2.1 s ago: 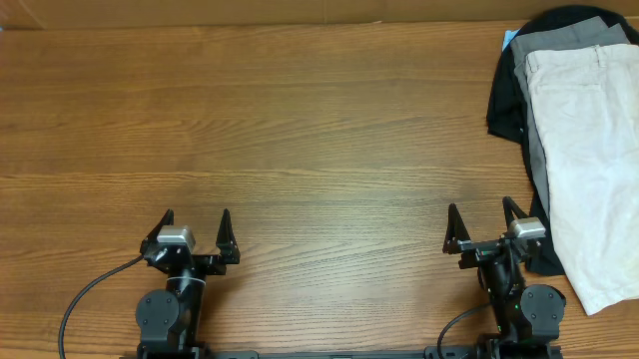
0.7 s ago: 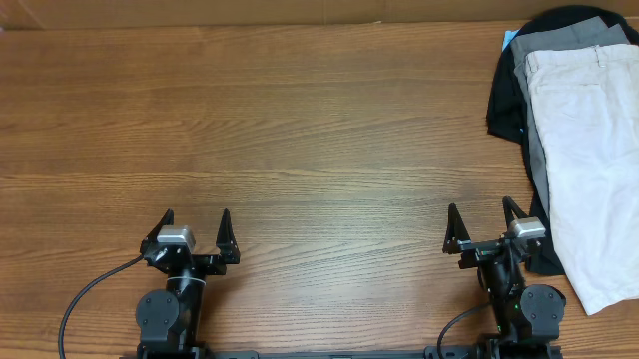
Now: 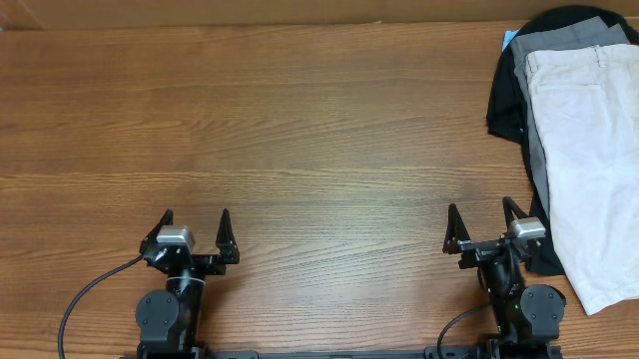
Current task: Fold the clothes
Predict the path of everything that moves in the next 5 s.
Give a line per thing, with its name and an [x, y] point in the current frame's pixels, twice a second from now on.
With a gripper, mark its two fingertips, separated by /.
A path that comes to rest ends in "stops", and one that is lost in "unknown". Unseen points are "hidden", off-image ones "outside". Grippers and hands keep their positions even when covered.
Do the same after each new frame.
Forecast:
robot's left gripper: [172, 211]/[224, 210] [177, 212]/[227, 210] [178, 207]/[224, 205] [168, 191]/[218, 191] [194, 80]/[246, 89] [213, 63]/[257, 62] [222, 80]/[261, 74] [222, 92]/[256, 84] [213, 107]/[247, 97] [207, 113]/[239, 102] [205, 111]/[237, 100]
robot's right gripper: [452, 205]/[504, 198] [452, 205]/[504, 198] [452, 205]/[504, 198] [463, 198]/[519, 187] [477, 187]/[537, 172] [466, 106]/[523, 101] [531, 54]/[588, 66] outside outside outside outside

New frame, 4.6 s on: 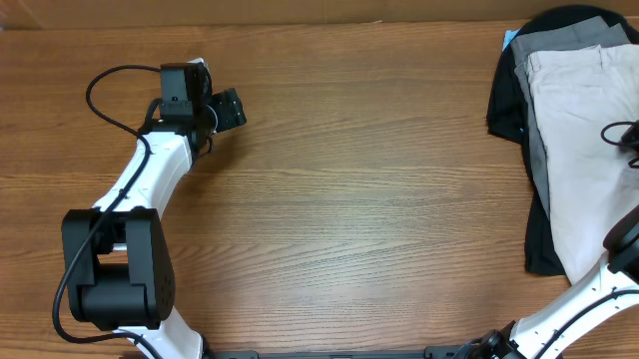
beige shorts: [592, 163] [594, 147] [568, 144] [502, 160] [435, 176] [421, 179] [421, 179] [403, 176] [376, 172] [316, 168] [316, 168]
robot's left gripper: [206, 112]/[238, 103] [205, 110]/[237, 99] [201, 102]/[235, 91] [150, 83]/[201, 76] [126, 84]/[177, 74] [194, 83]/[244, 88] [253, 134]/[290, 145] [262, 145]/[288, 151] [229, 142]/[230, 142] [154, 163]/[183, 148] [136, 72]/[172, 58]
robot's right gripper: outside outside [575, 45]/[575, 45] [389, 77]/[389, 77] [256, 176]/[284, 162] [385, 97]/[423, 99] [460, 85]/[499, 96] [451, 93]/[485, 102] [436, 89]/[463, 95] [346, 121]/[374, 117] [296, 173]/[321, 164]

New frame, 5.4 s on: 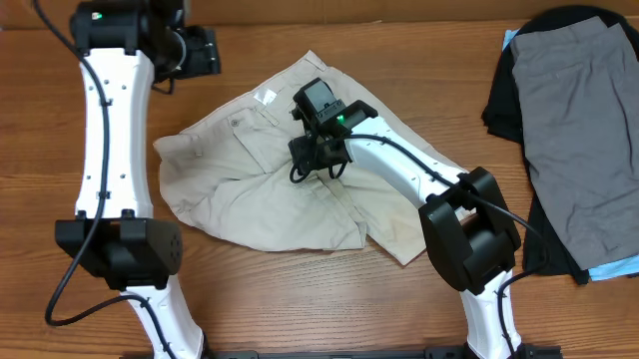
beige shorts: [316, 168] [316, 168] [316, 168] [316, 168] [308, 182] [304, 188] stops
robot's left gripper: [181, 67]/[219, 61] [176, 67]/[216, 62] [172, 59]/[214, 54] [169, 56]/[212, 51] [147, 46]/[193, 39] [108, 49]/[154, 37] [196, 56]/[236, 54] [280, 62]/[313, 76] [284, 66]/[309, 79] [289, 77]/[310, 87] [300, 86]/[301, 87]
robot's right gripper: [298, 163]/[322, 156] [310, 175]/[310, 175] [310, 167]/[310, 166] [318, 208]/[318, 208] [274, 298]/[274, 298] [277, 290]/[312, 275] [389, 148]/[425, 154] [395, 145]/[432, 150] stops

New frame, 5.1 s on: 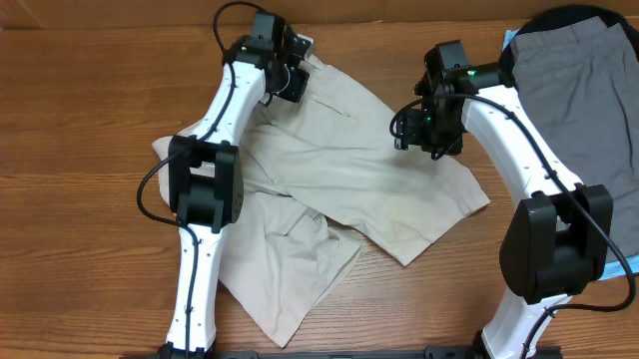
beige shorts: [304, 188] [273, 153] [260, 136] [260, 136] [260, 136] [260, 136] [261, 137] [262, 138] [266, 139] [282, 141] [296, 143]
robot's left gripper: [298, 84]/[299, 84] [178, 31]/[199, 30] [161, 47]/[200, 37] [144, 37]/[191, 23] [139, 53]/[188, 40] [146, 71]/[191, 59] [144, 72]/[188, 60] [142, 72]/[188, 60] [155, 70]/[202, 61] [152, 70]/[197, 61] [121, 59]/[177, 48]
robot's right gripper: [397, 146]/[429, 149] [395, 132]/[421, 135] [367, 149]/[400, 146] [328, 166]/[352, 163] [327, 165]/[346, 162] [342, 173]/[342, 173] [381, 161]/[381, 161] [342, 158]/[376, 157] [349, 172]/[349, 172] [415, 170]/[416, 170] [428, 136]/[477, 142]

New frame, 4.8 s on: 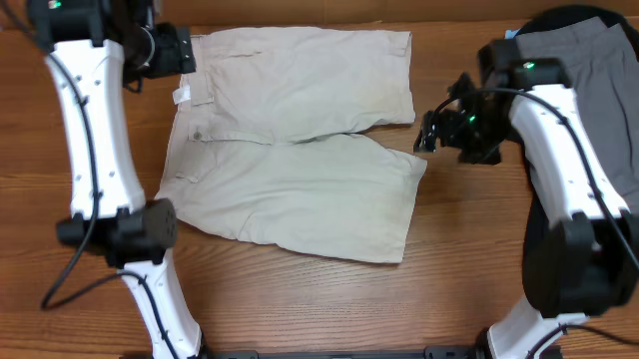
beige shorts: [296, 143] [296, 143] [296, 143] [296, 143] [296, 143] [296, 145] [295, 143] [295, 139] [292, 174] [279, 178] [279, 166]
robot's left gripper: [150, 73]/[195, 63] [141, 133]/[200, 115] [160, 209]/[193, 176] [165, 221]/[188, 187] [170, 210]/[180, 193] [173, 204]/[174, 202] [177, 202]/[178, 201] [173, 205]/[173, 204] [149, 215]/[150, 214] [138, 194]/[139, 193] [143, 160]/[144, 159]
robot's right gripper: [416, 150]/[458, 159] [446, 169]/[501, 173] [403, 200]/[445, 211] [380, 226]/[426, 239] [367, 248]/[406, 263] [378, 263]/[409, 276] [397, 264]/[397, 264] [438, 208]/[438, 208] [449, 178]/[449, 178] [399, 112]/[399, 112] [389, 79]/[389, 79]

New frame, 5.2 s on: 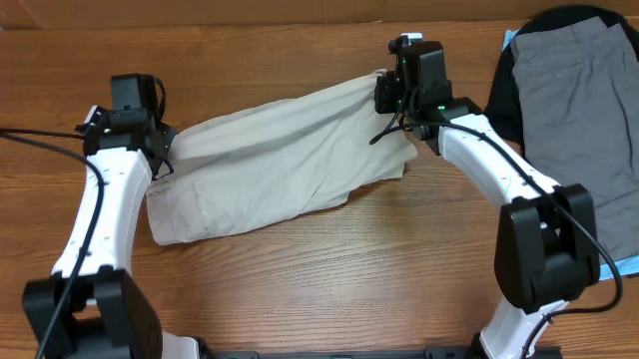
beige shorts: [280, 162] [277, 163] [277, 164] [277, 164] [305, 171] [325, 177] stops
robot's left gripper: [144, 151]/[146, 148] [127, 148]/[163, 112] [155, 156]/[196, 128] [161, 154]/[203, 127] [195, 142]/[239, 121] [207, 150]/[252, 133] [207, 161]/[252, 150] [193, 165]/[241, 155] [170, 181]/[217, 165] [186, 186]/[225, 172] [210, 175]/[236, 166]
robot's right gripper: [386, 81]/[387, 81] [378, 94]/[422, 93] [379, 138]/[420, 136] [377, 159]/[399, 158] [421, 178]/[422, 178] [424, 197]/[426, 197] [446, 161]/[474, 170] [415, 158]/[440, 161] [403, 163]/[426, 167] [408, 168]/[432, 172] [409, 170]/[433, 174]

